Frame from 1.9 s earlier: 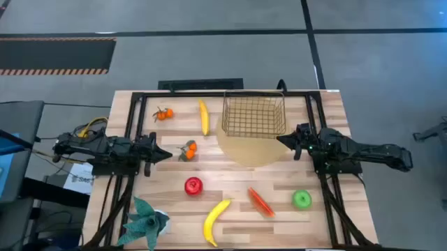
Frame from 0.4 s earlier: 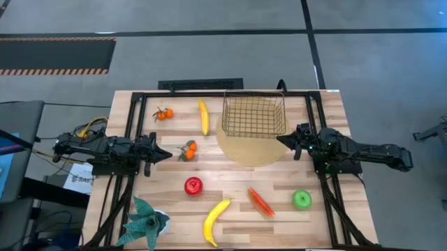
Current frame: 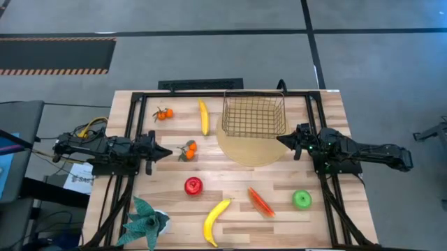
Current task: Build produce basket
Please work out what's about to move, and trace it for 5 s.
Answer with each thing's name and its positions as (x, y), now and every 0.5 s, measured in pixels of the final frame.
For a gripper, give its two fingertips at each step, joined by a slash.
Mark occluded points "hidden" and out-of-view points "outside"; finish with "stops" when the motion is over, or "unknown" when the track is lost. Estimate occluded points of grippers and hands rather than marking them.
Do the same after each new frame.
robot's left gripper: (173, 152)/(173, 152) (171, 142)/(171, 142) (162, 127)/(162, 127) (162, 128)/(162, 128) (161, 127)/(161, 127) (162, 129)/(162, 129) stops
robot's right gripper: (276, 137)/(276, 136) (276, 137)/(276, 136) (281, 128)/(281, 127) (288, 129)/(289, 128) (301, 160)/(304, 159) (306, 202)/(314, 201) (303, 201)/(314, 200) (295, 195)/(304, 195) (300, 198)/(310, 198) stops

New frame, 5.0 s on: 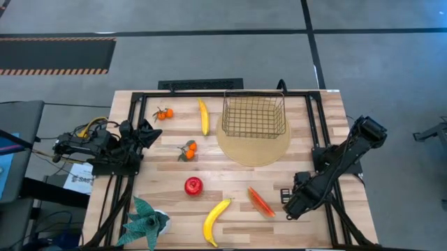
robot's right gripper: (300, 198)/(307, 198) (303, 198)/(306, 197) (306, 196)/(306, 196) (301, 192)/(301, 192) (283, 156)/(283, 156) (272, 102)/(272, 102) (267, 98)/(267, 98) (264, 104)/(264, 104) (267, 112)/(267, 112) (268, 112)/(268, 112) (265, 106)/(265, 106)

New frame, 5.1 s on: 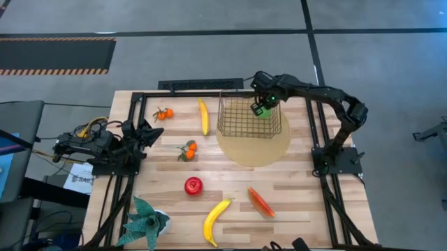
robot's left gripper: (163, 129)/(163, 129) (164, 129)/(164, 129) (164, 129)/(164, 129) (164, 129)/(164, 129) (164, 129)/(164, 129) (164, 129)/(164, 129) (164, 129)/(164, 129) (165, 129)/(164, 130) (161, 118)/(163, 121) (152, 113)/(159, 116) (151, 109)/(157, 112)
robot's right gripper: (266, 106)/(266, 106) (268, 107)/(268, 107) (266, 104)/(266, 104) (267, 109)/(267, 109) (266, 111)/(266, 110) (265, 111)/(269, 109) (241, 100)/(245, 97) (217, 96)/(220, 93) (224, 84)/(227, 80) (247, 78)/(250, 73) (254, 79)/(256, 74)

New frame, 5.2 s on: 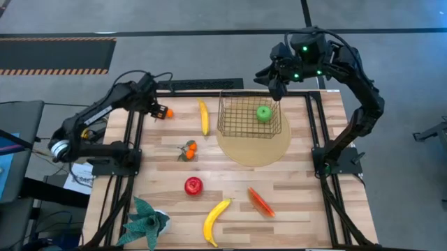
pair of tangerines: (164, 114) (164, 114) (164, 114) (164, 114) (164, 114) (164, 114) (168, 111) (178, 103) (188, 96) (192, 107) (194, 112)
robot's left gripper: (151, 110)/(158, 113) (158, 106)/(164, 110) (157, 107)/(162, 111) (159, 108)/(164, 111) (159, 107)/(165, 111) (158, 110)/(163, 113) (163, 110)/(163, 110) (173, 99)/(173, 99) (179, 98)/(179, 98) (183, 111)/(183, 111) (184, 112)/(184, 112)
robot's right gripper: (254, 81)/(256, 76) (254, 81)/(256, 76) (253, 80)/(255, 75) (253, 80)/(255, 75) (253, 80)/(255, 75) (253, 80)/(255, 75) (253, 80)/(255, 75) (258, 84)/(260, 80) (232, 92)/(232, 91) (209, 101)/(210, 99) (205, 111)/(207, 105)

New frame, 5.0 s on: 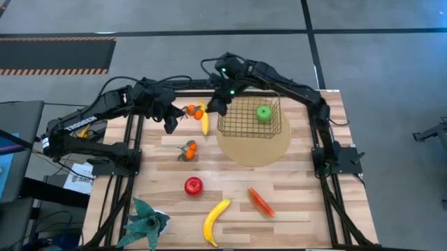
pair of tangerines: (194, 112) (194, 112) (194, 113) (195, 114) (194, 114) (194, 115) (209, 108) (249, 91) (249, 107) (243, 107) (248, 112)
robot's left gripper: (184, 112)/(184, 112) (184, 112)/(184, 112) (184, 112)/(184, 112) (185, 113)/(185, 113) (185, 113)/(185, 113) (185, 112)/(185, 112) (186, 98)/(189, 105) (181, 99)/(187, 107) stops
robot's right gripper: (205, 111)/(207, 105) (198, 109)/(199, 106) (197, 105)/(198, 101) (201, 104)/(202, 100) (195, 115)/(196, 111) (195, 114)/(195, 114) (199, 112)/(199, 112) (251, 87)/(251, 87) (251, 104)/(251, 104) (243, 105)/(243, 105) (250, 114)/(250, 114)

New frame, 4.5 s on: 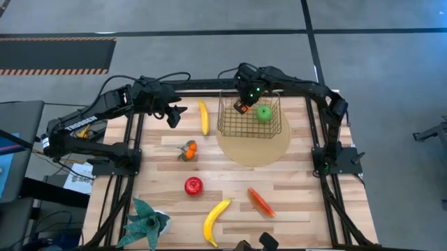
pair of tangerines: (243, 107) (248, 112) (250, 114) stops
robot's left gripper: (181, 99)/(187, 107) (180, 100)/(186, 108) (180, 101)/(185, 109) (179, 100)/(185, 108) (188, 101)/(194, 108) (192, 99)/(199, 103) (195, 98)/(202, 101) (196, 98)/(203, 102) (197, 101)/(204, 105) stops
robot's right gripper: (243, 105)/(243, 105) (250, 114)/(250, 114) (250, 111)/(250, 111) (248, 114)/(251, 111) (256, 105)/(260, 101) (271, 95)/(275, 91) (276, 98)/(280, 94) (267, 105)/(271, 100) stops

